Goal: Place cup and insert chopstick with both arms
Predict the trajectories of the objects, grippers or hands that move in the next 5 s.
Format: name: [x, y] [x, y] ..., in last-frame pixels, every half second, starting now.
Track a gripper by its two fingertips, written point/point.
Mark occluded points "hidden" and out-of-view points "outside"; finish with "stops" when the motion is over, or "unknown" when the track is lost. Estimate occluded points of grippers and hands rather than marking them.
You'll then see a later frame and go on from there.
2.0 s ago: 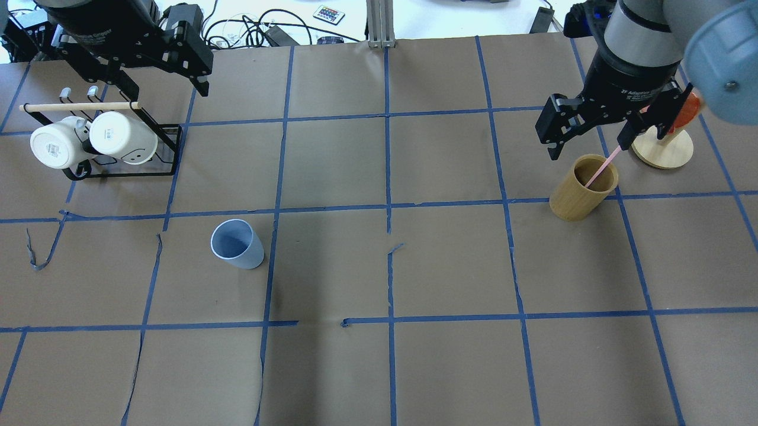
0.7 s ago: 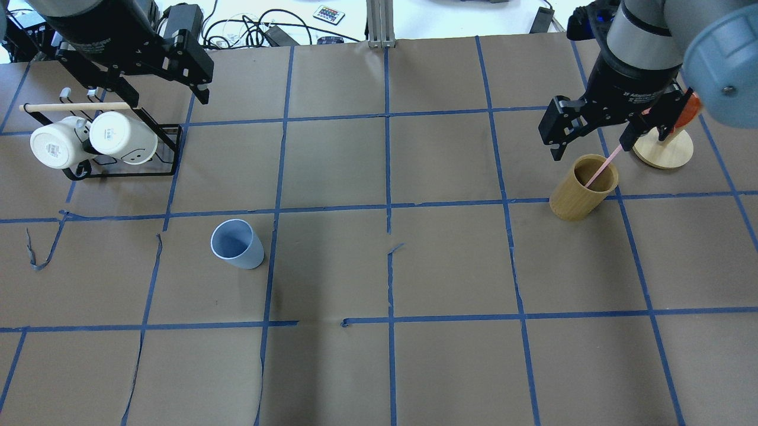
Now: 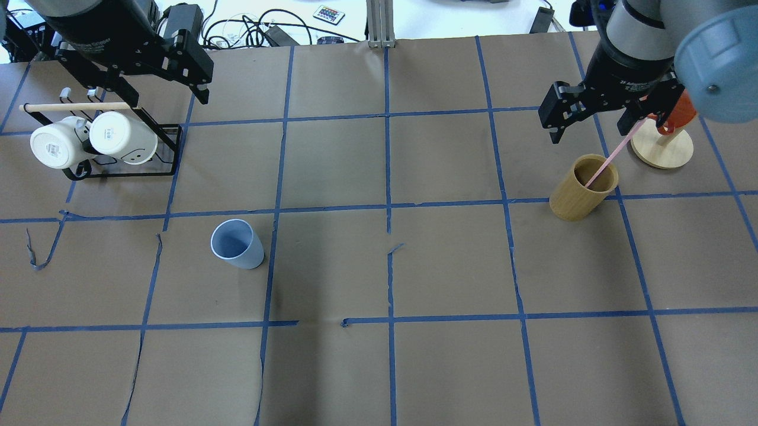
light blue cup: [238, 244] [238, 244] [238, 244] [238, 244] [238, 244] [238, 244] [238, 244] [240, 242] [268, 223] [296, 204] [330, 182]
pink chopstick: [611, 157] [611, 157] [611, 157] [611, 157] [611, 157] [611, 157] [611, 157] [611, 157] [612, 151] [614, 145] [618, 135]
robot's left gripper: [139, 103]/[204, 99] [138, 113]/[202, 111] [140, 161]/[196, 162] [164, 211]/[215, 210] [170, 220]/[220, 219] [181, 221]/[228, 221] [185, 240]/[229, 240] [195, 246]/[230, 245] [218, 241]/[220, 241] [255, 208]/[258, 207] [321, 187]/[323, 186]
robot's right gripper: [557, 132]/[619, 126] [577, 116]/[640, 122] [598, 99]/[655, 117] [617, 105]/[669, 128] [613, 118]/[660, 140] [613, 122]/[651, 141] [618, 125]/[643, 138] [624, 128]/[636, 135] [626, 129]/[633, 132] [634, 116]/[638, 119] [642, 96]/[647, 99]

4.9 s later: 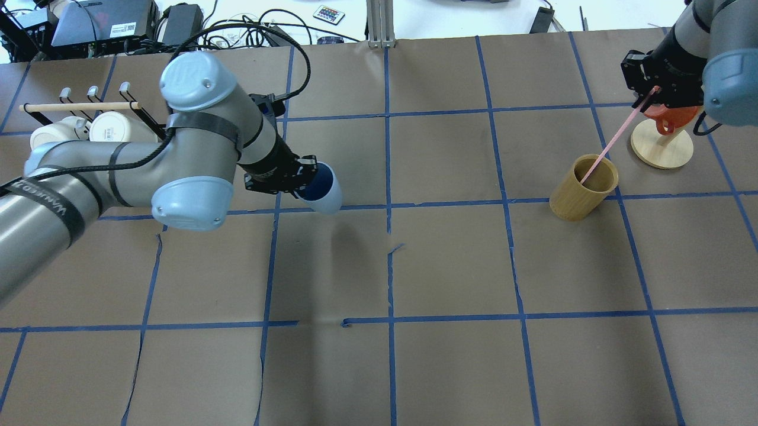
light blue cup: [319, 188] [361, 166] [377, 160] [383, 159] stops
pink chopstick: [615, 141] [631, 114] [646, 89] [624, 82] [588, 86] [553, 89] [513, 94] [469, 99] [425, 105] [408, 116] [407, 132]
robot's left gripper: [310, 191]/[312, 190] [345, 166]/[347, 165] [361, 161]/[363, 160] [366, 165]/[369, 164] [342, 143]/[377, 135] [257, 123]/[307, 120] [183, 122]/[242, 116] [162, 128]/[223, 119] [157, 126]/[218, 117] [166, 127]/[228, 118] [169, 127]/[231, 119]
robot's right gripper: [640, 100]/[645, 102] [660, 76]/[665, 78] [680, 43]/[686, 46] [643, 42]/[648, 45] [603, 51]/[608, 54] [566, 54]/[570, 58] [502, 61]/[507, 64] [444, 69]/[448, 72] [425, 69]/[429, 72] [425, 76]/[430, 81] [405, 60]/[441, 90]

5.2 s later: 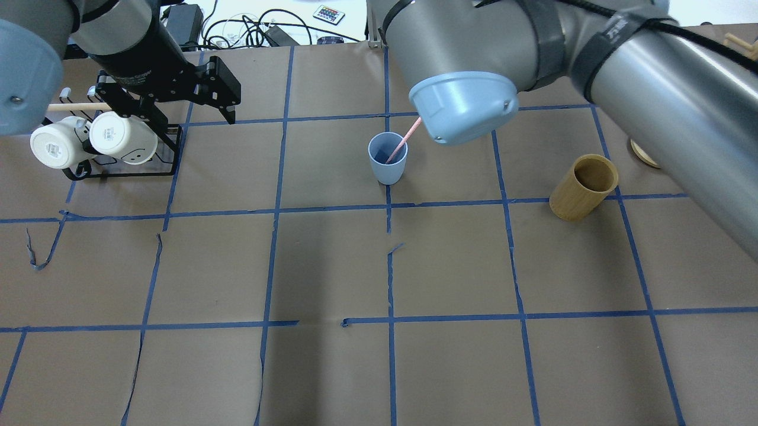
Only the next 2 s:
robot's right gripper: [417, 59]/[464, 86] [474, 87]/[532, 102] [508, 126]/[574, 124] [525, 149]/[591, 132] [543, 139]/[609, 126]

